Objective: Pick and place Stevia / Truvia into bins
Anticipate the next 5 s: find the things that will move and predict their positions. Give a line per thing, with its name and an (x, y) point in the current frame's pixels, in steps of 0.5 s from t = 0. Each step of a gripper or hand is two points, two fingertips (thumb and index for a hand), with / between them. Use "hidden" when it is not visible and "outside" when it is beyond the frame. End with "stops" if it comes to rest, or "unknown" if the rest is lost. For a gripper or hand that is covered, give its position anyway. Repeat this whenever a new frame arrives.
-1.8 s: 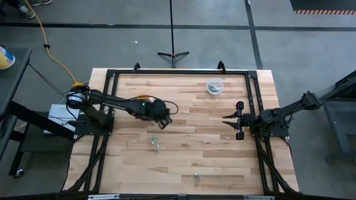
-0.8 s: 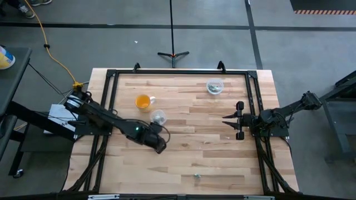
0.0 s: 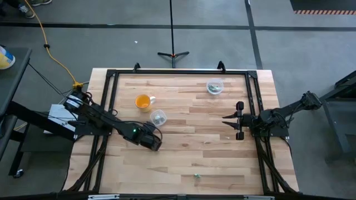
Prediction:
robot's left gripper: (151, 137)/(156, 140) (152, 137)/(153, 138) (159, 124)/(160, 125) (157, 113)/(161, 117) (165, 137)/(169, 143) (158, 145)/(163, 150) (156, 146)/(162, 151) (155, 146)/(161, 151) (159, 146)/(160, 147) (160, 126)/(162, 127) (156, 116)/(160, 119)

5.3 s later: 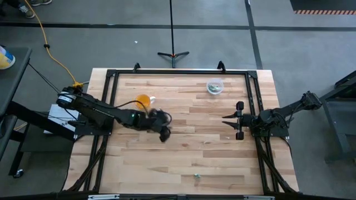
robot's left gripper: (168, 121)/(172, 127) (186, 150)/(185, 158) (199, 164)/(194, 177) (202, 168)/(196, 180) (201, 170)/(196, 179) (199, 173)/(198, 176) (189, 156)/(189, 157) (164, 120)/(164, 121) (158, 117)/(158, 118) (166, 112)/(167, 118) (157, 114)/(158, 119)

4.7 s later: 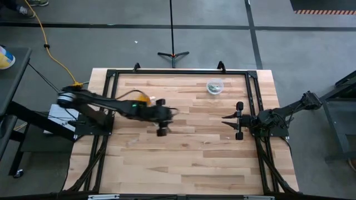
robot's left gripper: (173, 115)/(173, 121) (147, 113)/(147, 117) (140, 116)/(140, 118) (141, 115)/(141, 116) (141, 113)/(141, 113) (141, 114)/(141, 115) (141, 117)/(140, 119) stops
robot's right gripper: (222, 121)/(222, 118) (222, 122)/(222, 118) (222, 119)/(222, 116) (222, 117)/(222, 113) (223, 114)/(224, 110) (223, 115)/(223, 115) stops

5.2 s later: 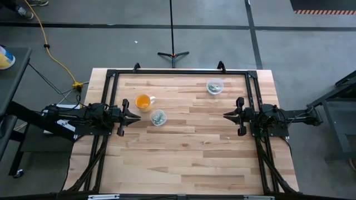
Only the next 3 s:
human hand: outside (11, 152)/(11, 161) (6, 136)/(1, 140) (6, 130)/(0, 135) stops

